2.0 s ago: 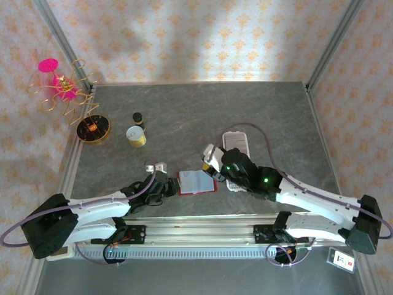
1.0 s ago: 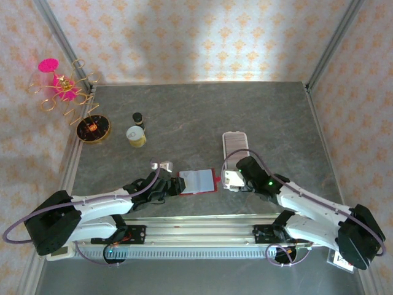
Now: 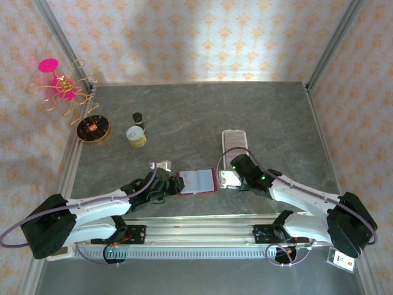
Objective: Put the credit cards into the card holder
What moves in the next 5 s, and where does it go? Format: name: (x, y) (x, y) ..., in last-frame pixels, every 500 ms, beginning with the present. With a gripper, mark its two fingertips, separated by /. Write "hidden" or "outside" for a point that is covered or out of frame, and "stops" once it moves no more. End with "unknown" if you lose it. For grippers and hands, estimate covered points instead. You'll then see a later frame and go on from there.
pale credit card: hidden hidden hidden hidden hidden (218, 158) (206, 168) (202, 173) (200, 175) stops
robot's right gripper: (240, 177)/(239, 169) (239, 173)/(239, 171) (240, 173)/(240, 172) (240, 175)/(240, 175) (237, 175)/(237, 175) (226, 160)/(226, 160) (211, 170)/(211, 170) (206, 176)/(206, 176) (204, 176)/(204, 176) stops

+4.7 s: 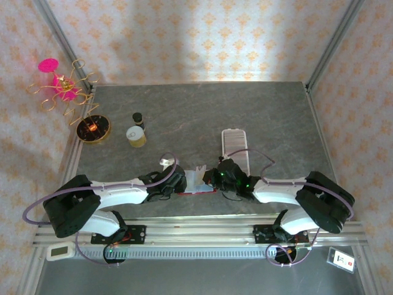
pale credit card: (200, 176) (198, 177) (195, 179) (193, 180) (192, 181) (190, 181) stops
robot's right gripper: (204, 176)/(204, 176) (202, 177)/(202, 177) (200, 180)/(200, 180) (200, 183)/(200, 183) (198, 183)/(198, 183) (195, 182)/(195, 182) stops

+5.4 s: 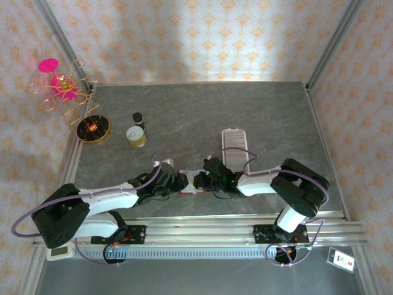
red card holder: (196, 181) (196, 181) (190, 179) (186, 180) stops
pale credit card: (188, 181) (187, 179) (181, 178) (177, 179) (175, 179) (175, 179) hidden hidden hidden hidden hidden
robot's left gripper: (180, 183)/(187, 180) (182, 179)/(184, 179) (175, 178)/(176, 178) (172, 178)/(172, 178) (170, 178)/(171, 178) (170, 178)/(170, 178) (170, 178)/(171, 178) (172, 179)/(180, 178) (187, 180)/(193, 179) (190, 184)/(193, 183) (187, 180)/(187, 180)
robot's right gripper: (194, 182)/(194, 182) (194, 182)/(194, 182) (200, 170)/(206, 172) (205, 175)/(211, 176) (208, 174)/(214, 175) (210, 174)/(214, 175) (211, 176)/(211, 176) (207, 176)/(207, 176) stops

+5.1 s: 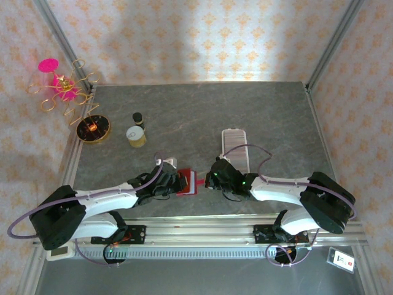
robot's left gripper: (185, 180)/(186, 180) (181, 181)/(181, 181) (175, 186)/(175, 186) (181, 185)/(181, 185) (183, 186)/(183, 186) (182, 186)/(183, 186) stops
robot's right gripper: (208, 178)/(208, 178) (207, 178)/(207, 178) (208, 179)/(208, 179) (207, 179)/(207, 179) (200, 178)/(200, 178) (191, 180)/(191, 180) (190, 180)/(190, 180) stops

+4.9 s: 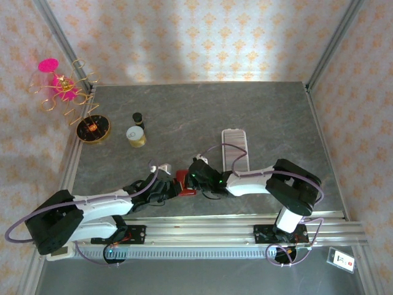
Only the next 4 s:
robot's left gripper: (181, 186)/(181, 186) (172, 180)/(172, 180) (156, 174)/(161, 171) (139, 164)/(157, 154) (115, 151)/(137, 141) (92, 157)/(114, 143) (94, 155)/(114, 144) (104, 144)/(126, 136) (105, 140)/(126, 133)
robot's right gripper: (188, 180)/(188, 180) (188, 181)/(188, 181) (185, 178)/(189, 178) (182, 164)/(190, 165) (228, 133)/(244, 134) (267, 137)/(292, 142) (272, 146)/(294, 152) (260, 138)/(282, 140) (264, 135)/(285, 138)

